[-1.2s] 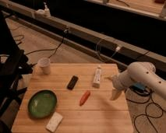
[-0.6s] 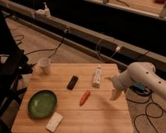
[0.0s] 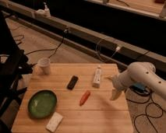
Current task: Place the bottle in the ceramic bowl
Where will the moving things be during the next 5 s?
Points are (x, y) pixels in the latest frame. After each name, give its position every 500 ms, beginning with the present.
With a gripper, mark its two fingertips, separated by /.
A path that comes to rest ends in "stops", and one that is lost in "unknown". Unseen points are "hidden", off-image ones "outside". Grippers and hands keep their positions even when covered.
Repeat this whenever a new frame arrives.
white plastic bottle: (97, 77) (97, 77) (97, 77) (97, 77) (97, 77) (97, 78) (97, 77) (97, 77) (96, 77) (85, 74) (73, 71)
robot's right gripper: (111, 98)/(106, 79) (111, 98)/(106, 79) (112, 98)/(106, 79) (113, 85)/(102, 71) (109, 81)/(98, 67) (110, 81)/(98, 69) (106, 82)/(94, 71) (102, 85)/(92, 73) (97, 83)/(92, 77) (92, 77)/(91, 76) (75, 74)/(74, 73)

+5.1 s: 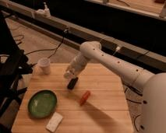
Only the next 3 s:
white plastic bottle: (71, 70) (60, 76) (58, 76) (47, 87) (38, 97) (36, 103) (39, 105)
robot's right gripper: (71, 75)/(70, 74) (61, 79)/(60, 78) (59, 80)/(58, 79) (48, 89)/(47, 89) (38, 100)/(37, 99) (41, 108)/(32, 102) (48, 111)/(32, 101)

